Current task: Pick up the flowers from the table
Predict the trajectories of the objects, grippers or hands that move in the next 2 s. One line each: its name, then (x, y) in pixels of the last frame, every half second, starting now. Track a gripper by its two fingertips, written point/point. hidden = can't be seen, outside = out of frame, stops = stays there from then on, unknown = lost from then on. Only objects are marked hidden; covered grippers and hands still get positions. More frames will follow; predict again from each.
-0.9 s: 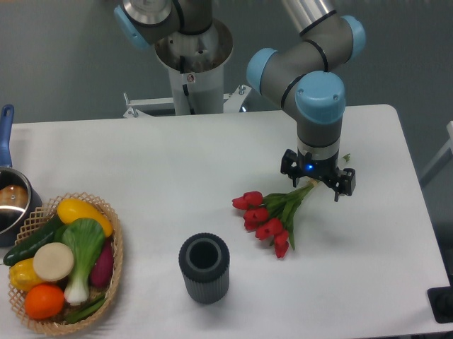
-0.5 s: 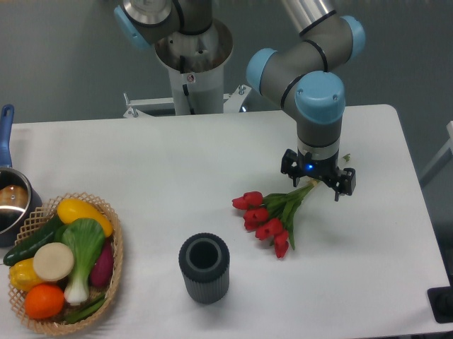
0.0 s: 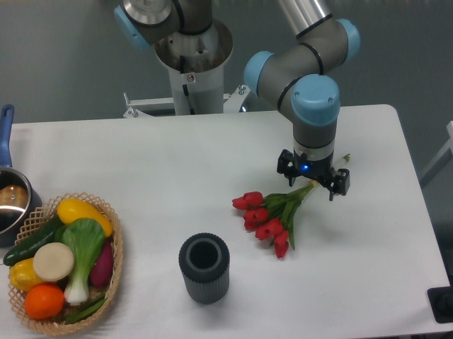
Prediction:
red tulip bouquet: (280, 210) (280, 210) (280, 211) (286, 210) (303, 206)
gripper: (331, 196)/(294, 183) (314, 208)/(281, 190) (296, 218)/(266, 198) (284, 207)/(284, 207) (313, 196)/(313, 196)

